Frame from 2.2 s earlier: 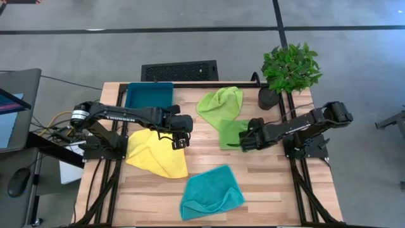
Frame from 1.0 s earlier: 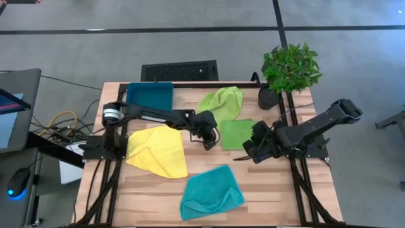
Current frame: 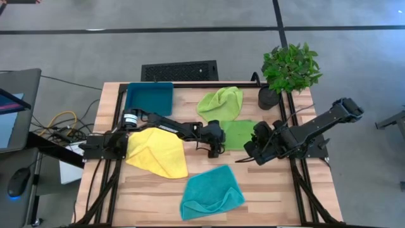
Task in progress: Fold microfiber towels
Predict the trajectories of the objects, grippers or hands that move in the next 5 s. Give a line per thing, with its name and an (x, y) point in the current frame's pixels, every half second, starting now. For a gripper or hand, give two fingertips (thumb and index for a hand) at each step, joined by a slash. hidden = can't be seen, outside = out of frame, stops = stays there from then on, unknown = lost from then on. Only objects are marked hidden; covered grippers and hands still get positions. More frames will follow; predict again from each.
folded green microfiber towel: (239, 134) (229, 139) (215, 141) (211, 141) stops
robot's left gripper: (223, 139)/(223, 145) (212, 145)/(212, 151) (194, 146)/(194, 152) (197, 148)/(195, 154) (199, 150)/(197, 156) (198, 151)/(197, 157) (201, 150)/(200, 156) (200, 145)/(200, 151) (197, 144)/(197, 145) (196, 144)/(196, 144) (197, 140)/(197, 140)
robot's right gripper: (251, 134)/(255, 131) (251, 134)/(256, 131) (251, 134)/(255, 131) (251, 134)/(255, 131) (251, 134)/(255, 131) (238, 154)/(240, 149) (234, 162)/(235, 157) (234, 162)/(235, 157) (234, 162)/(234, 157) (234, 162)/(234, 157) (226, 160)/(226, 154)

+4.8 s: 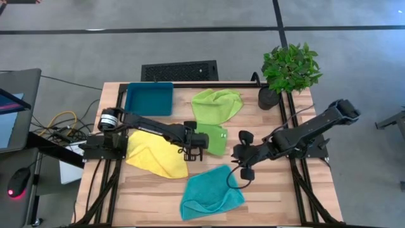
folded green microfiber towel: (210, 139) (211, 139) (211, 139) (211, 138) (211, 138) (210, 137) (208, 134) (205, 131) (202, 128) (197, 119) (191, 107)
robot's left gripper: (195, 141)/(195, 141) (200, 140)/(200, 140) (200, 140)/(200, 140) (204, 141)/(204, 141) (206, 139)/(206, 139) (207, 138)/(207, 138) (207, 138)/(207, 138) (198, 136)/(198, 136) (185, 127)/(185, 127) (175, 114)/(175, 114) (167, 100)/(167, 100)
robot's right gripper: (232, 161)/(231, 155) (219, 157)/(219, 151) (218, 158)/(218, 150) (216, 152)/(217, 141) (214, 154)/(215, 144) (216, 154)/(217, 143) (216, 148)/(219, 138) (218, 144)/(218, 144) (209, 130)/(209, 129) (201, 114)/(201, 114) (192, 99)/(192, 99)

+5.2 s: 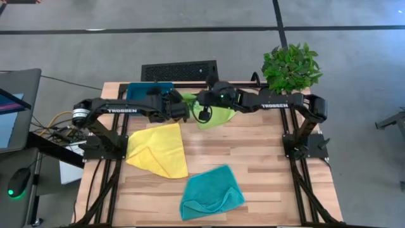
folded green microfiber towel: (189, 103) (178, 95) (168, 93) (164, 92) (162, 89) (161, 89) (159, 89) (158, 91) (155, 91) stops
human hand: outside outside outside outside (177, 226)/(180, 221) (176, 226)/(180, 221) (176, 226)/(179, 221) (176, 227)/(178, 222) (173, 226)/(176, 221) (170, 224)/(174, 218) (169, 221)/(174, 216)
robot's left gripper: (166, 96)/(166, 96) (155, 88)/(155, 88) (146, 88)/(146, 88) (144, 86)/(144, 86) (144, 82)/(144, 82) (143, 82)/(143, 82) (141, 83)/(141, 83) (138, 86)/(138, 86) (140, 89)/(140, 89) (135, 89)/(135, 89) (136, 91)/(136, 91)
robot's right gripper: (191, 95)/(191, 94) (177, 92)/(177, 92) (168, 88)/(168, 87) (165, 85)/(165, 84) (166, 80)/(166, 80) (166, 80)/(166, 79) (166, 80)/(166, 80) (165, 81)/(165, 80) (164, 82)/(164, 82) (159, 81)/(159, 80) (161, 84)/(161, 83)

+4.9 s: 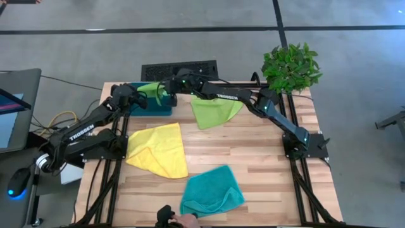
folded green microfiber towel: (153, 91) (153, 91) (153, 92) (152, 96) (152, 97) (154, 96) (156, 95) (153, 98) stops
robot's left gripper: (136, 90)/(136, 90) (137, 91)/(137, 91) (137, 89)/(137, 89) (134, 95)/(134, 95) (138, 99)/(138, 99) (140, 92)/(140, 92) (140, 96)/(140, 96) (142, 100)/(142, 100) (133, 105)/(133, 105) (139, 105)/(139, 105) (142, 106)/(142, 106)
robot's right gripper: (161, 83)/(161, 83) (161, 83)/(161, 83) (161, 82)/(161, 82) (157, 90)/(157, 90) (158, 90)/(158, 90) (163, 80)/(163, 80) (163, 84)/(163, 83) (162, 88)/(162, 87) (161, 90)/(161, 86) (163, 87)/(164, 79) (181, 101)/(180, 93)

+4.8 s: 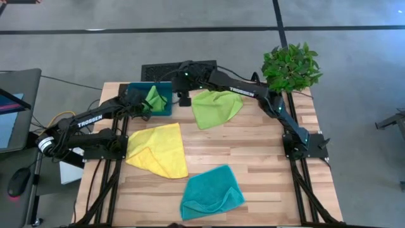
robot's left gripper: (142, 106)/(142, 106) (141, 106)/(142, 107) (140, 104)/(145, 107) (141, 99)/(146, 103) (143, 99)/(147, 103) (144, 98)/(148, 102) (146, 99)/(147, 100) (146, 99)/(148, 101) (143, 99)/(147, 104) (144, 102)/(148, 107) (149, 101)/(149, 102)
robot's right gripper: (173, 92)/(172, 84) (185, 110)/(182, 103) (188, 111)/(185, 105) (191, 108)/(189, 102) (191, 106)/(189, 99) (191, 105)/(190, 98) (192, 102)/(191, 95) stops

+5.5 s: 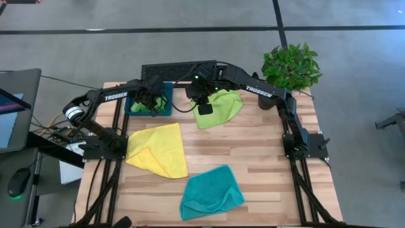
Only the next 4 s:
robot's left gripper: (150, 102)/(152, 104) (146, 99)/(149, 104) (144, 100)/(147, 105) (144, 101)/(147, 104) (151, 99)/(151, 99) (152, 89)/(152, 89) (147, 89)/(147, 89) (147, 87)/(149, 91) (145, 85)/(149, 90)

